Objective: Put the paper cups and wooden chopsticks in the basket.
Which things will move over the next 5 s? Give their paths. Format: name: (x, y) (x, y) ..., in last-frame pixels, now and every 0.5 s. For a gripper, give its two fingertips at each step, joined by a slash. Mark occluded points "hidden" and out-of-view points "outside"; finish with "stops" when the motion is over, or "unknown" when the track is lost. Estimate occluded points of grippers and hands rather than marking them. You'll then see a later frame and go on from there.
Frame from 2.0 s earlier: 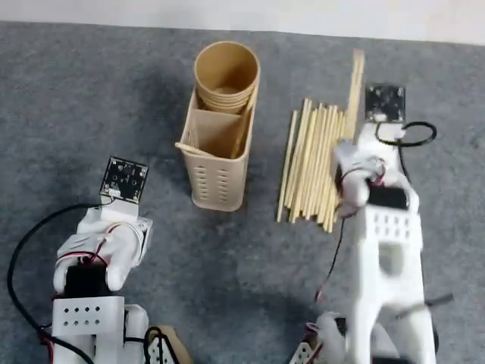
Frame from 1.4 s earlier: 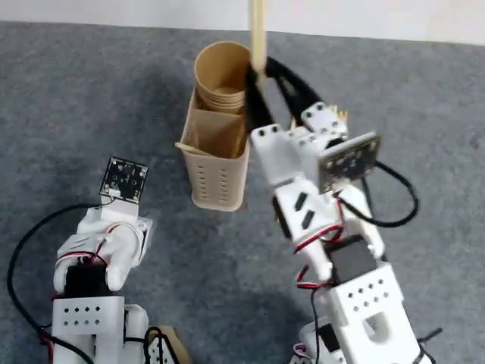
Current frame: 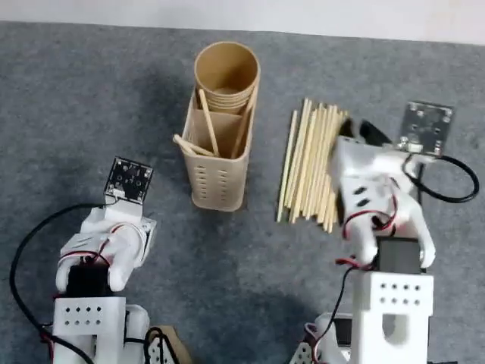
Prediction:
wooden chopstick: (338, 172) (338, 172) (338, 172) (342, 172) (350, 172) (357, 172) (366, 173) (360, 142) (343, 90) (302, 57) (223, 55)
wooden chopstick: (334, 171) (334, 171) (334, 171) (338, 172) (345, 174) (352, 176) (361, 175) (355, 160) (337, 135) (282, 156) (265, 150)
wooden chopstick: (331, 170) (331, 170) (331, 170) (334, 171) (340, 172) stops
right gripper: (348, 118)/(364, 121) (335, 167)/(350, 167) (341, 179)/(357, 179) (344, 185)/(360, 185) (345, 188)/(361, 188) (346, 190)/(362, 190) (357, 191)/(369, 191) (352, 170)/(362, 170) (336, 134)/(345, 134) (299, 97)/(308, 96) (216, 64)/(229, 62)

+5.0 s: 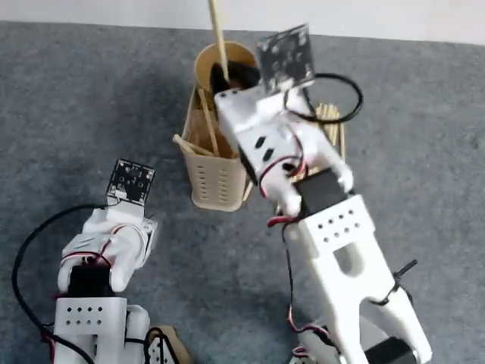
wooden chopstick: (223, 55) (221, 64) (219, 99) (217, 133) stops
left gripper: (138, 211)/(148, 214) (138, 211)/(148, 214) (134, 185)/(146, 187) (130, 160)/(144, 161) (128, 159)/(142, 160) (125, 159)/(139, 160) (126, 168)/(140, 170) (122, 184)/(135, 186) (121, 193)/(133, 194) stops
right gripper: (216, 64)/(229, 62) (216, 86)/(229, 85) (275, 123)/(290, 117) (333, 161)/(351, 149) (376, 177)/(395, 168) (420, 194)/(438, 187) (394, 193)/(412, 187) (352, 155)/(367, 152) (335, 154)/(348, 153) (329, 172)/(342, 172) (325, 177)/(335, 177)

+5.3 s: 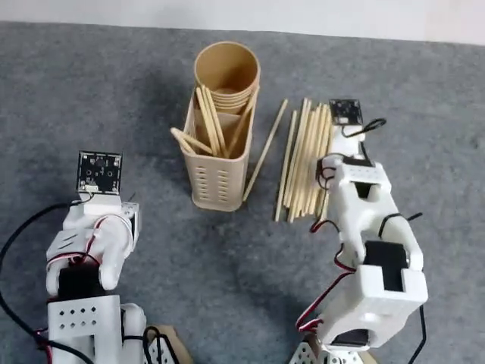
wooden chopstick: (328, 167) (332, 146) (339, 70) (279, 39) (236, 57) (239, 84) (241, 111) (243, 133) stops
right gripper: (323, 180)/(331, 180) (327, 161)/(336, 161) (331, 88)/(342, 88) (272, 50)/(285, 49) (236, 74)/(249, 73) (273, 110)/(286, 110) (311, 146)/(323, 148) (340, 174)/(353, 178) (343, 167)/(355, 172) (341, 161)/(353, 164) (333, 158)/(347, 158)

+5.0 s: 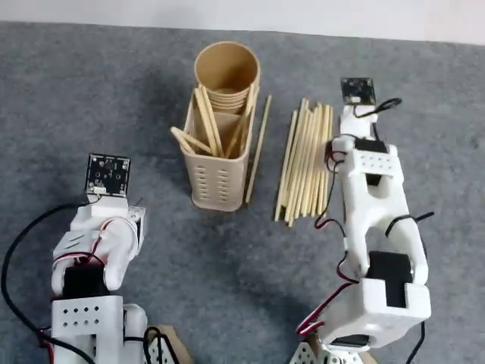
wooden chopstick: (211, 134) (211, 134) (211, 134) (207, 134) (201, 133) stops
wooden chopstick: (201, 150) (201, 150) (201, 150) (197, 149) (190, 147) stops
wooden chopstick: (258, 149) (258, 149) (258, 149) (258, 149) (258, 149) (262, 149) (277, 142) (300, 134) (330, 140) (345, 152) (346, 163)
right gripper: (333, 158)/(347, 158) (322, 163)/(336, 163) (287, 167)/(301, 168) (256, 174)/(270, 175) (248, 180)/(260, 180) (258, 182)/(266, 182) (273, 173)/(282, 173) (292, 161)/(301, 162) (322, 167)/(331, 168) (339, 175)/(351, 177) (338, 187)/(354, 189)

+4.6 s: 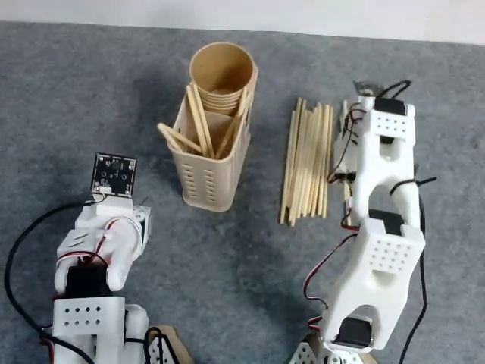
wooden chopstick: (346, 155) (347, 163) (349, 161) (352, 148) (348, 80) (322, 59) (262, 34) (224, 57) (217, 64) (230, 140) (230, 140)
wooden chopstick: (345, 173) (345, 173) (348, 171) (354, 153) (339, 136) (339, 165) stops
right gripper: (341, 177)/(353, 179) (339, 187)/(354, 189) (343, 182)/(353, 184) (349, 161)/(358, 162) (341, 114)/(351, 115) (317, 89)/(327, 89) (253, 42)/(268, 43) (218, 76)/(230, 76) (214, 95)/(228, 94) (259, 91)/(281, 89) (333, 144)/(352, 146)

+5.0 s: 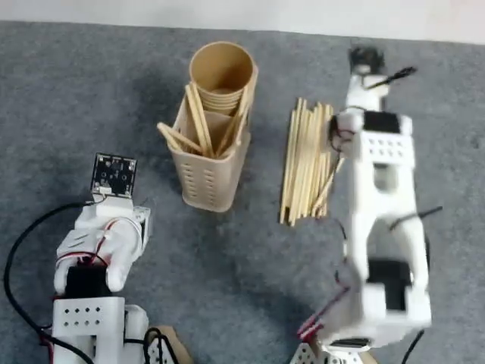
wooden chopstick: (339, 165) (339, 165) (331, 165) (284, 129) (227, 83) (197, 108) (192, 136) stops
wooden chopstick: (327, 162) (327, 162) (325, 162) (325, 162) (325, 162) (325, 162) (325, 162) (325, 162) (324, 162) (324, 154) (325, 149)
right gripper: (333, 144)/(352, 146) (326, 177)/(341, 179) (325, 179)/(335, 180) (280, 145)/(290, 145) (225, 103)/(236, 102) (204, 93)/(224, 88) (266, 112)/(289, 106) (311, 152)/(330, 150) (316, 183)/(330, 183) (319, 183)/(329, 183) (321, 180)/(329, 180)

